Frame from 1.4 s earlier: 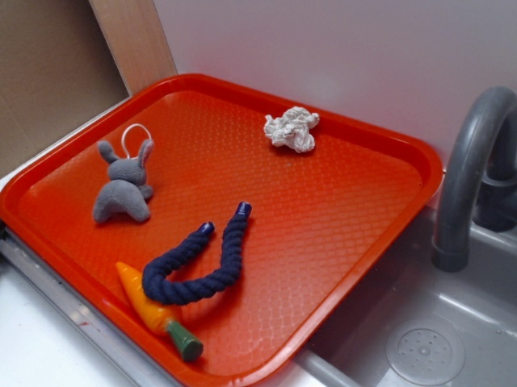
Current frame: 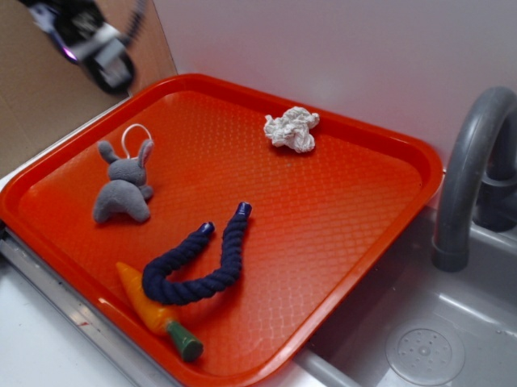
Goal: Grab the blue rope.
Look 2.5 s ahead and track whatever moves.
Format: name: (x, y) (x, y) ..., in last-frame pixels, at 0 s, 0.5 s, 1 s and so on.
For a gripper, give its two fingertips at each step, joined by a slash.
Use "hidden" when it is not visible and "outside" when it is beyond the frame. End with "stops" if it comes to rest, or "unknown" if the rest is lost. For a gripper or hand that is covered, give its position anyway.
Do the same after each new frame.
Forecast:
blue rope: (200, 264) (200, 264) (200, 265) (197, 264) (194, 254) (145, 115)
orange toy carrot: (158, 312) (158, 312) (156, 311) (153, 310) (149, 306) (149, 306)
black robot gripper: (120, 94)/(63, 34) (169, 211)/(114, 134) (205, 309)/(158, 215) (214, 354)/(185, 261) (201, 311)/(189, 282) (149, 138)/(135, 120)

